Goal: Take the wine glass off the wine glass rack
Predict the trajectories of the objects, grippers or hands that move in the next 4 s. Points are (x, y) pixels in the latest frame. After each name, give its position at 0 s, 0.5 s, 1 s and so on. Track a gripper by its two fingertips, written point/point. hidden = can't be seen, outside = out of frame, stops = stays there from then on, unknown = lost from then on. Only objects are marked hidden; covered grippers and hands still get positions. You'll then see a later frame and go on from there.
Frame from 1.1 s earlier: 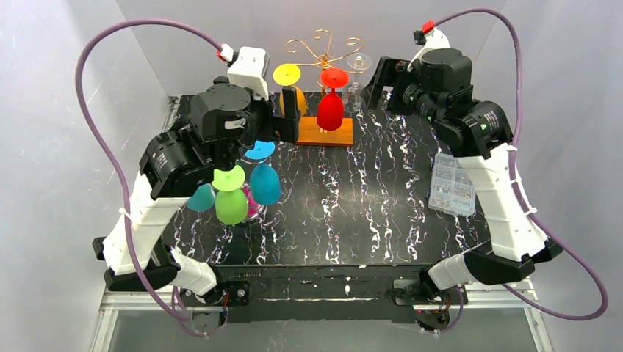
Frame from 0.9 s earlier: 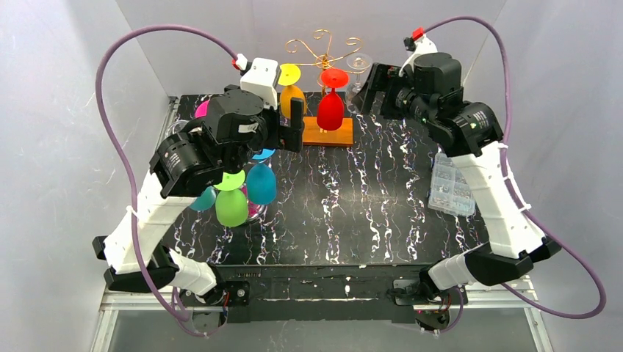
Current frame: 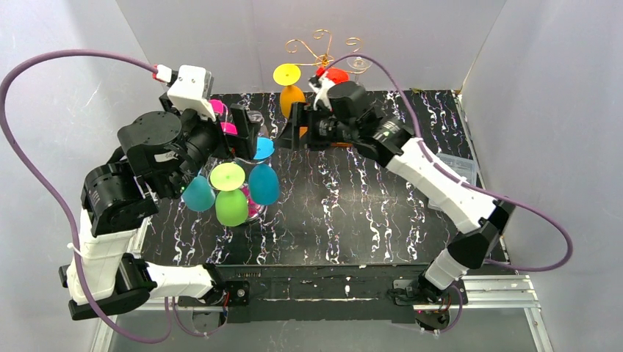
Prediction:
blue wine glass: (263, 174) (258, 173) (259, 173) (264, 171) (267, 164) (269, 163) (268, 162) (264, 166) (260, 173)
robot's left gripper: (218, 110)/(259, 120) (206, 118)/(247, 125) (207, 120)/(248, 127) stops
robot's right gripper: (275, 144)/(297, 143) (266, 147)/(283, 149) (265, 144)/(276, 147) (270, 144)/(273, 146) (275, 143)/(275, 143) (275, 143)/(275, 143) (276, 141)/(276, 141) (270, 148)/(270, 148) (264, 152)/(264, 152)

